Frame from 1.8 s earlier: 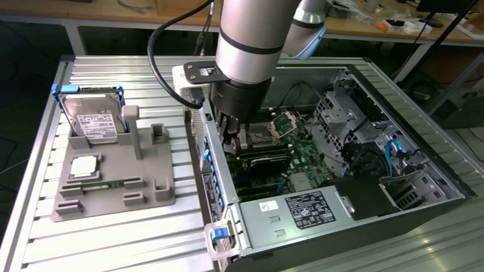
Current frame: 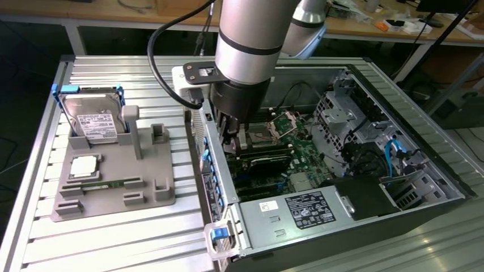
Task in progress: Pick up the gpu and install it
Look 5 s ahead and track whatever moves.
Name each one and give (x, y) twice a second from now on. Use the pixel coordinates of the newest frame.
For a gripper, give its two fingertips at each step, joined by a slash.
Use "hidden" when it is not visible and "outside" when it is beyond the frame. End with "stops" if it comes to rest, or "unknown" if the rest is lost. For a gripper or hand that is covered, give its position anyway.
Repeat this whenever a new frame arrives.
gripper: (225, 150)/(225, 151) (225, 150)/(225, 150) (225, 149)/(225, 149) (226, 148)/(226, 148) (226, 148)/(226, 148) (227, 148)/(227, 148) (230, 147)/(230, 148) (232, 147)/(232, 147) (236, 147)/(236, 147) (239, 147)/(239, 147) (240, 147)/(240, 147)

